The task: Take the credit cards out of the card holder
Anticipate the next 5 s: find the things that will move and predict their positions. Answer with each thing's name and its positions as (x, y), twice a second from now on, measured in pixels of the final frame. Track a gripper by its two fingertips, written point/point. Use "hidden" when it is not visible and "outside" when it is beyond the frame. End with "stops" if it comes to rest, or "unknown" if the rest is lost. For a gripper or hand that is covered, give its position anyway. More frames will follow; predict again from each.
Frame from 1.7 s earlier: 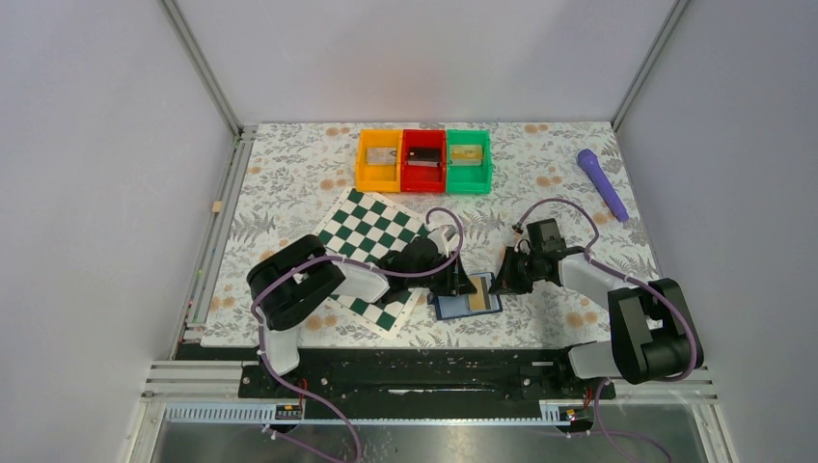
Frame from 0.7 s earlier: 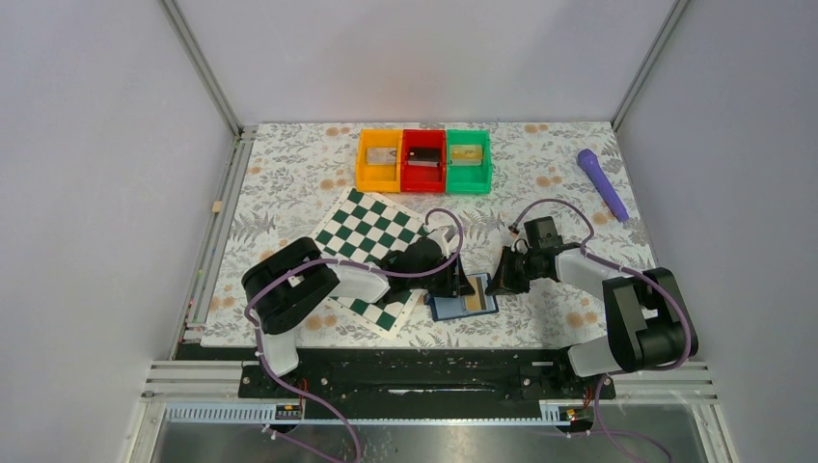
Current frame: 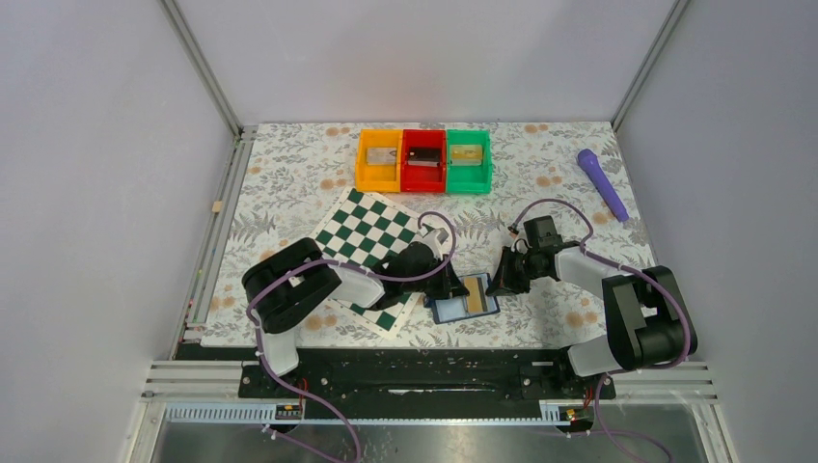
gold credit card: (474, 295) (473, 297) (471, 298) (475, 298) (474, 299) (471, 300) (467, 300) (464, 300) (458, 299) (452, 297) (446, 295)
robot's left gripper: (469, 293)/(469, 293) (464, 294)/(464, 294) (463, 295)/(463, 295) (468, 296)/(468, 296) (468, 297)/(468, 297) (466, 296)/(466, 296) (462, 297)/(462, 297) (456, 297)/(456, 297) (452, 297)/(452, 297) (445, 295)/(445, 295) (440, 289)/(440, 289)
robot's right gripper: (487, 294)/(487, 294) (488, 293)/(488, 293) (488, 292)/(489, 293) (483, 278)/(491, 280) (477, 282)/(486, 285) (476, 284)/(481, 286) (483, 287)/(483, 287) stops

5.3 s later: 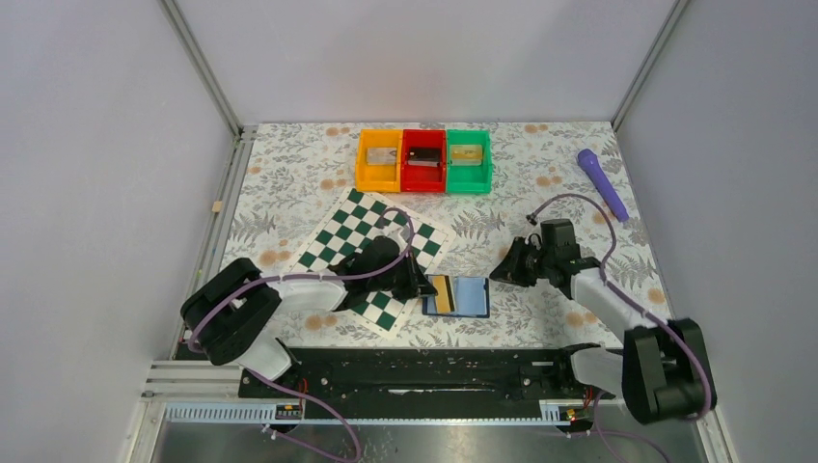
gold credit card: (442, 294) (446, 278) (445, 274) (442, 272) (441, 276) hidden (442, 271) (430, 293) (419, 311) (423, 303) (428, 274)
robot's left gripper: (436, 292)/(436, 292) (438, 277)/(438, 277) (436, 273)/(436, 273) (433, 272)/(433, 272) (433, 275)/(433, 275) (425, 278)/(430, 270) (393, 256)/(409, 258) (415, 279)/(422, 296) (426, 297)/(429, 307) (433, 298)/(433, 298) (427, 254)/(427, 254)
robot's right gripper: (490, 276)/(493, 277) (471, 282)/(480, 272) (460, 289)/(472, 267) (456, 295)/(466, 272) (453, 292)/(459, 273) (455, 279)/(455, 279) (460, 275)/(460, 275) (440, 302)/(440, 302) (434, 314)/(434, 314) (433, 310)/(436, 303) (450, 272)/(460, 266)

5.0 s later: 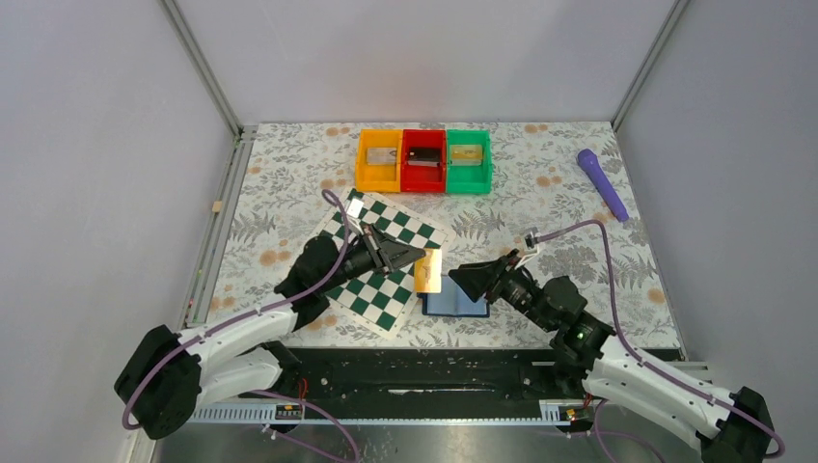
gold credit card: (428, 270) (409, 233) (413, 233) (414, 234) (414, 236) (412, 248) (407, 267) (402, 267) (400, 264) (411, 248) (442, 202)
robot's left gripper: (424, 251)/(424, 251) (394, 220)/(394, 220) (397, 221)/(397, 221) (399, 223)/(399, 223) (399, 229)/(398, 225) (407, 243)/(407, 241) (409, 254)/(409, 254) (397, 254)/(397, 254) (395, 251)/(395, 251) (393, 252)/(393, 250) (386, 252)/(399, 252)
robot's right gripper: (450, 271)/(460, 265) (438, 256)/(449, 252) (427, 244)/(436, 239) (423, 243)/(428, 240) (423, 243)/(423, 243) (426, 246)/(426, 246) (423, 266)/(423, 265) (419, 264)/(420, 263) (414, 260)/(415, 260) (417, 258)/(417, 258) (461, 202)/(461, 202)

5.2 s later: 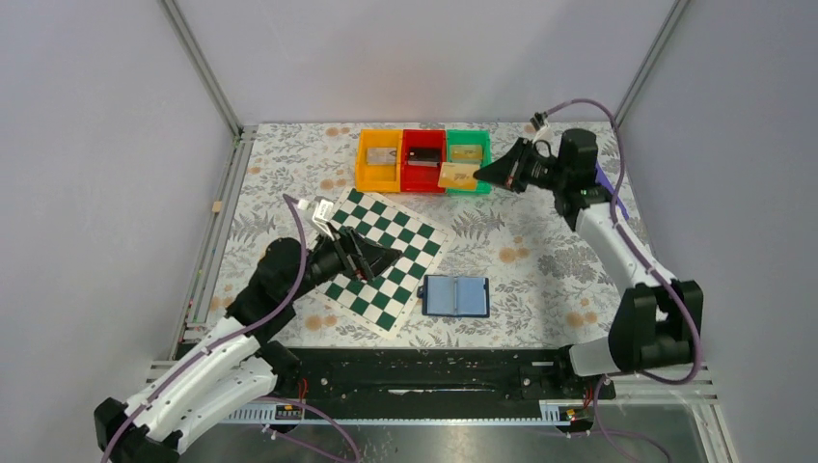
gold credit card: (459, 176) (472, 155) (473, 150) (472, 151) (469, 148) (469, 147) (468, 151) stops
robot's left gripper: (380, 247)/(401, 252) (351, 265)/(379, 283) (333, 259)/(365, 276) (329, 258)/(362, 274) (326, 257)/(360, 271) (325, 257)/(359, 270) (326, 257)/(360, 270) (323, 257)/(358, 268) (334, 266)/(365, 273) (386, 287)/(407, 291) (407, 302)/(427, 306)
robot's right gripper: (475, 175)/(475, 175) (488, 149)/(488, 149) (487, 142)/(487, 142) (482, 145)/(482, 145) (479, 141)/(479, 141) (478, 136)/(479, 137) (479, 126)/(482, 128) (485, 132)/(489, 135) (484, 175)/(493, 179) (466, 277)/(477, 281) (447, 285)/(456, 287)

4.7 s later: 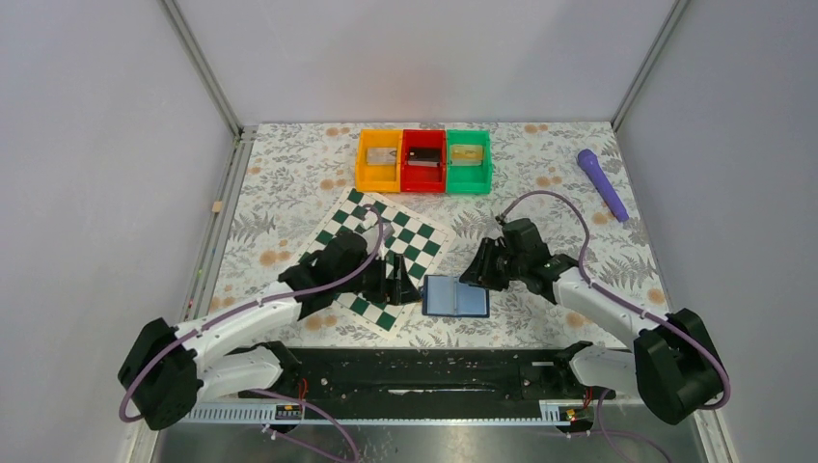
blue card holder: (455, 297) (456, 297) (467, 301) (477, 306) (478, 307) (479, 308) (481, 307) (479, 309) (478, 311) (481, 311) (486, 311)
robot's left gripper: (400, 294)/(420, 298) (405, 298)/(426, 302) (409, 301)/(430, 306) (425, 303)/(444, 308) (422, 287)/(441, 292) (355, 264)/(381, 269) (351, 274)/(378, 279) (363, 282)/(388, 288) (402, 304)/(421, 310) (433, 309)/(450, 314) (458, 311)/(468, 314)
robot's right gripper: (460, 279)/(469, 282) (444, 291)/(453, 293) (461, 305)/(470, 308) (467, 307)/(481, 311) (462, 307)/(482, 309) (451, 313)/(476, 311) (454, 313)/(474, 310) (461, 310)/(470, 309) (462, 309)/(468, 309) (466, 311)/(475, 310) (481, 310)/(491, 310)

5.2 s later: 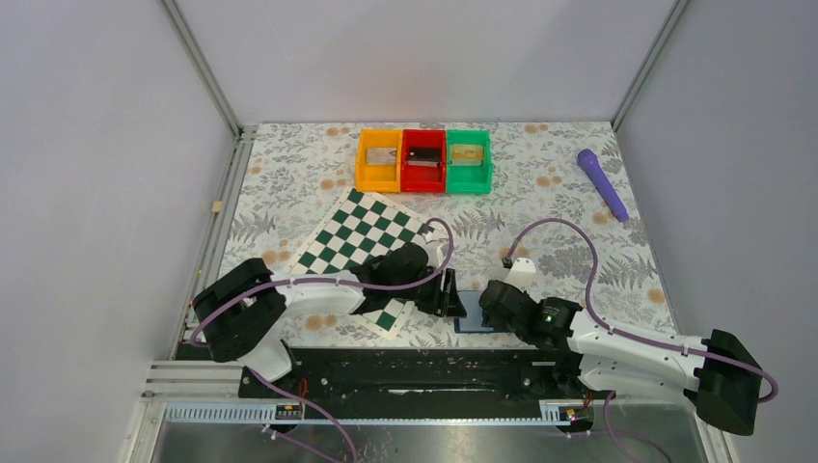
robot's left gripper: (454, 311)/(465, 314) (447, 303)/(464, 310) (441, 303)/(456, 309) (449, 307)/(451, 308) stops
robot's right gripper: (483, 312)/(498, 313) (476, 301)/(494, 303) (469, 301)/(489, 303) (468, 305)/(493, 306) (461, 310)/(490, 310) (466, 312)/(489, 312) (474, 311)/(490, 311) (478, 313)/(502, 314) (505, 303)/(528, 308) (469, 308)/(491, 311) (461, 318)/(485, 319)

